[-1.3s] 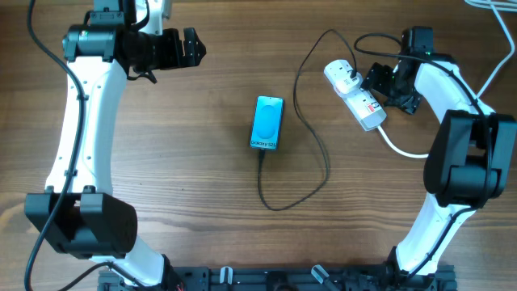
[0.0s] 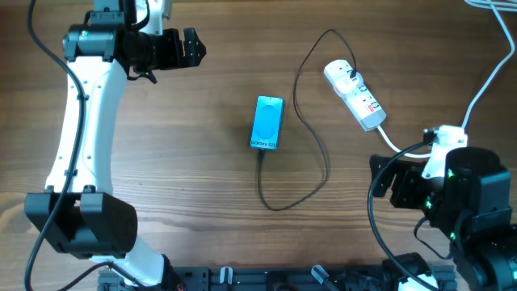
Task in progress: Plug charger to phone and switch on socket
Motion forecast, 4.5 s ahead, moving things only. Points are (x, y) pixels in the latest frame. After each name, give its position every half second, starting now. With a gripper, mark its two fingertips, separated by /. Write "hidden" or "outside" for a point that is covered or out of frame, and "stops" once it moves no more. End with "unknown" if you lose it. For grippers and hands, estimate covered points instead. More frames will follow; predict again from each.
robot's left gripper: (167, 57)/(204, 52) (167, 57)/(204, 52) (167, 57)/(204, 52) (167, 57)/(204, 52) (168, 86)/(208, 86) (155, 141)/(197, 147) (140, 155)/(183, 155) (121, 157)/(166, 152) stops
robot's right gripper: (373, 158)/(420, 163) (394, 140)/(444, 143) (382, 145)/(426, 145) (379, 148)/(423, 148) stops

